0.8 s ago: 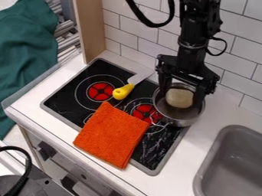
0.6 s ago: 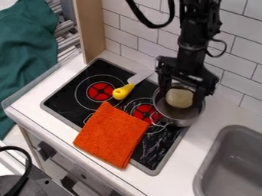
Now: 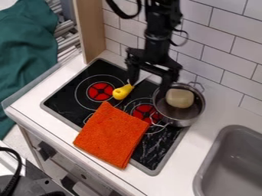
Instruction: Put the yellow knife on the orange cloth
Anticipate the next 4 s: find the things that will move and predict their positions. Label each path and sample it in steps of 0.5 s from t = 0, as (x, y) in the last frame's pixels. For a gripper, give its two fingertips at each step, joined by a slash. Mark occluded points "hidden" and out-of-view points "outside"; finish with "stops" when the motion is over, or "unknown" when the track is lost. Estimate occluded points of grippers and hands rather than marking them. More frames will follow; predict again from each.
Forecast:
yellow-handled toy knife: (131, 84) (131, 84) (131, 84) (128, 83) (122, 83) (109, 93) (110, 116) (114, 131) (115, 138)
black robot gripper: (132, 85)/(162, 95) (108, 82)/(135, 91) (102, 93)/(128, 100) (100, 98)/(122, 104) (99, 99)/(117, 103) (82, 117)/(104, 121) (84, 141)/(107, 146) (90, 151)/(120, 157) (95, 137)/(132, 145)

